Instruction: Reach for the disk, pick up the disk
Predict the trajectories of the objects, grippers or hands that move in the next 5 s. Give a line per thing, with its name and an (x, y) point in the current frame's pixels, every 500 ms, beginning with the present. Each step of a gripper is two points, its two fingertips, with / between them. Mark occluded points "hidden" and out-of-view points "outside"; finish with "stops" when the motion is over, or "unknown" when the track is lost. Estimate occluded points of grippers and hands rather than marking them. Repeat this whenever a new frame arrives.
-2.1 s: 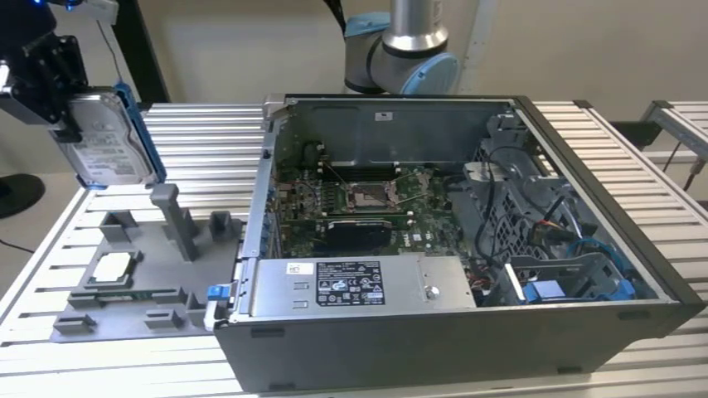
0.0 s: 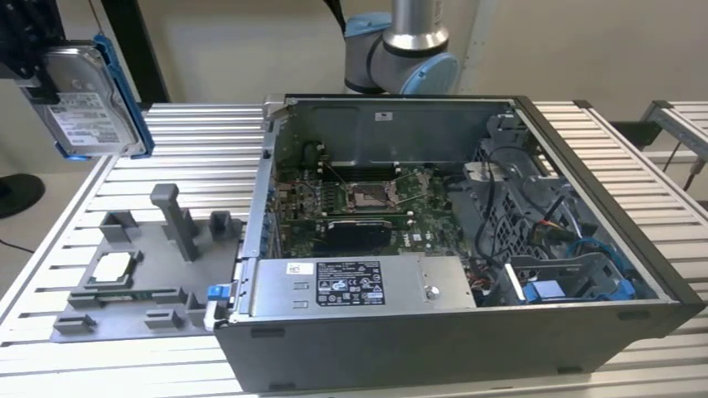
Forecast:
hard disk in blue caddy: (87, 102) (83, 92) (78, 81) (74, 73) (71, 66) (77, 66) (83, 66) (90, 66) (96, 66) (107, 66) (117, 66)
gripper: (59, 98)/(59, 98) (53, 88)/(53, 88) (45, 76)/(45, 76) (40, 67)/(40, 67) (37, 62)/(37, 62) (37, 62)/(37, 62) (45, 62)/(45, 62) (55, 62)/(55, 62) (65, 62)/(65, 62) (76, 61)/(76, 61) (89, 61)/(89, 61)

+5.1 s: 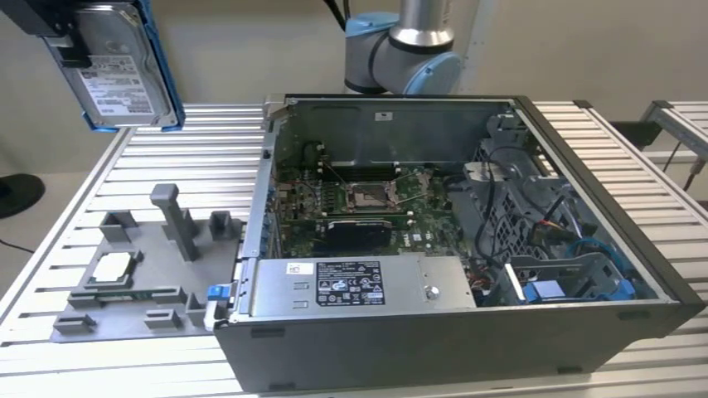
hard disk in blue caddy: (120, 66) (132, 66) (144, 66) (156, 66) (169, 65) (183, 65) (196, 65) (210, 65) (224, 65) (238, 65) (252, 65)
gripper: (91, 61)/(91, 61) (103, 61)/(103, 61) (116, 61)/(116, 61) (130, 60)/(130, 60) (144, 60)/(144, 60) (158, 60)/(158, 60) (172, 60)/(172, 60) (187, 59)/(187, 59) (202, 59)/(202, 59) (217, 59)/(217, 59) (232, 59)/(232, 59)

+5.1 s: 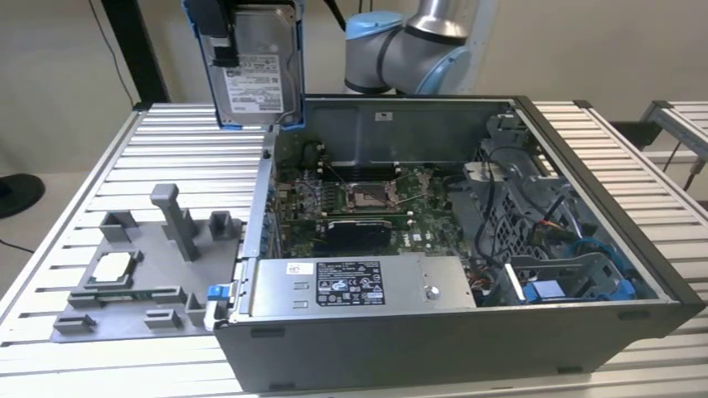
hard disk in blue caddy: (254, 65) (269, 64) (284, 64) (299, 64) (314, 63) (328, 63) (342, 62) (356, 62) (369, 62) (383, 62) (396, 62)
gripper: (235, 59)/(235, 59) (251, 58)/(251, 58) (266, 58)/(266, 58) (282, 58)/(282, 58) (297, 58)/(297, 58) (312, 57)/(312, 57) (326, 57)/(326, 57) (340, 57)/(340, 57) (354, 57)/(354, 57) (368, 57)/(368, 57) (381, 56)/(381, 56)

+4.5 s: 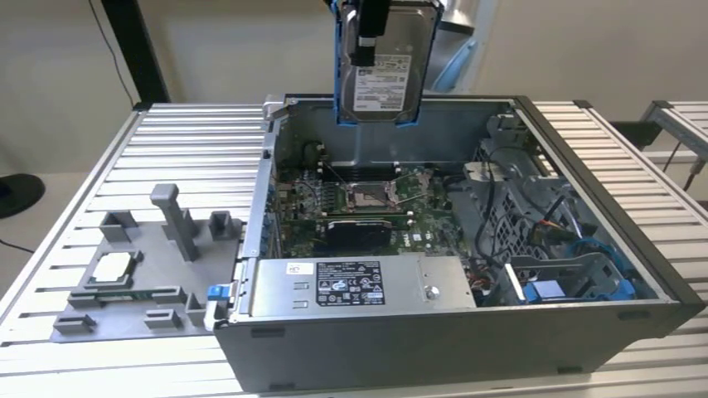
hard disk in blue caddy: (383, 62) (396, 62) (409, 61) (423, 61) (436, 61) (452, 61) (468, 61) (483, 61) (497, 61) (507, 61) (515, 61)
gripper: (368, 57)/(368, 57) (381, 56)/(381, 56) (395, 56)/(395, 56) (409, 56)/(409, 56) (425, 56)/(425, 56) (439, 56)/(439, 56) (454, 55)/(454, 55) (471, 55)/(471, 55) (487, 55)/(487, 55) (501, 55)/(501, 55) (504, 55)/(504, 55)

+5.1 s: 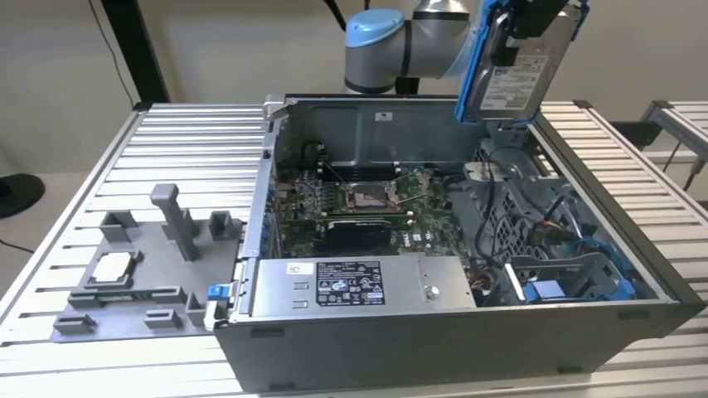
hard disk in blue caddy: (517, 61) (518, 61) (519, 62) (521, 63) (524, 66) (528, 70) (533, 74) (539, 80) (546, 86) (553, 92) (561, 99)
gripper: (505, 55)/(505, 55) (505, 55)/(505, 55) (506, 55)/(506, 55) (508, 57)/(508, 57) (511, 60)/(511, 60) (515, 64)/(515, 64) (520, 70)/(520, 70) (525, 76)/(525, 76) (531, 82)/(531, 82) (537, 89)/(537, 89) (544, 97)/(544, 97)

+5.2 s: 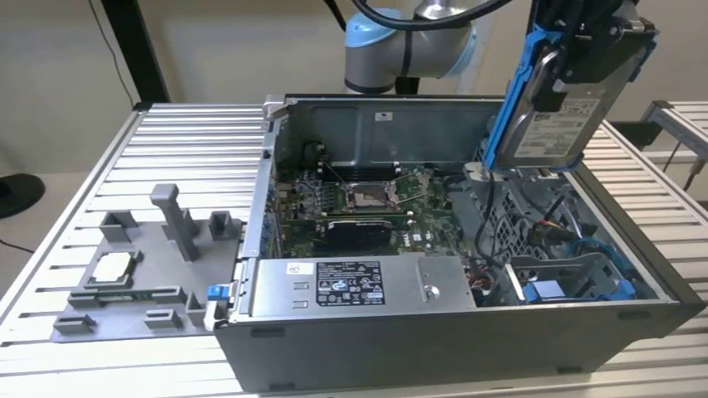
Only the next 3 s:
hard disk in blue caddy: (564, 103) (573, 110) (583, 121) (594, 133) (606, 147) (618, 162) (625, 171)
gripper: (547, 101)/(547, 101) (555, 110)/(555, 110) (564, 121)/(564, 121) (576, 134)/(576, 134) (590, 150)/(590, 150) (605, 167)/(605, 167) (619, 184)/(619, 184)

